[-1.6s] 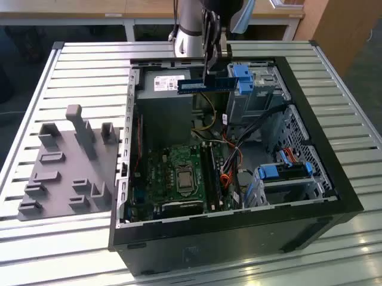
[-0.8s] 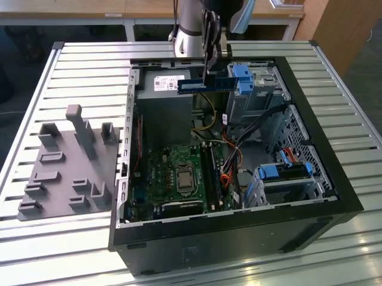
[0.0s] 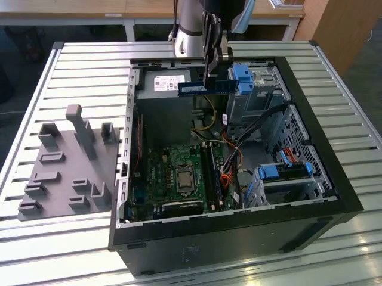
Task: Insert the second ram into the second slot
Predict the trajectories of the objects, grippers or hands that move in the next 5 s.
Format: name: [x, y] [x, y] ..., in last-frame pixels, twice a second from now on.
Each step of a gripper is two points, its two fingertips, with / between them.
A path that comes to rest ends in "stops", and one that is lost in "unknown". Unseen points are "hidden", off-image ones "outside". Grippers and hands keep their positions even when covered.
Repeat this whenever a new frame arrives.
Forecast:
blue RAM stick: [208, 88] [208, 90] [209, 93] [209, 95] [210, 97] stops
gripper: [207, 103]/[207, 103] [207, 105]/[207, 105] [208, 106]/[208, 107] [208, 108]/[208, 108] [208, 110]/[209, 111] stops

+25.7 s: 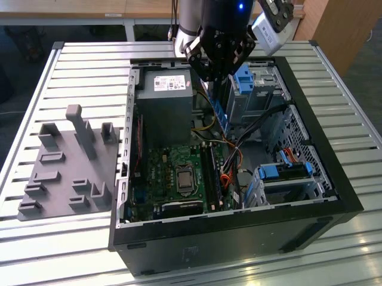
blue RAM stick: [214, 102] [214, 104] [214, 106] [214, 107] [214, 109] [214, 110] [214, 111] [213, 113] [213, 114] [213, 116] [213, 118]
gripper: [213, 112]/[213, 113] [213, 114]/[213, 114] [213, 116]/[213, 116] [213, 117]/[212, 117] [213, 119]/[212, 119] [213, 119]/[212, 120] [213, 120]/[212, 120] [213, 121]/[212, 121] [212, 122]/[212, 122] [212, 123]/[211, 123] [212, 126]/[211, 126]

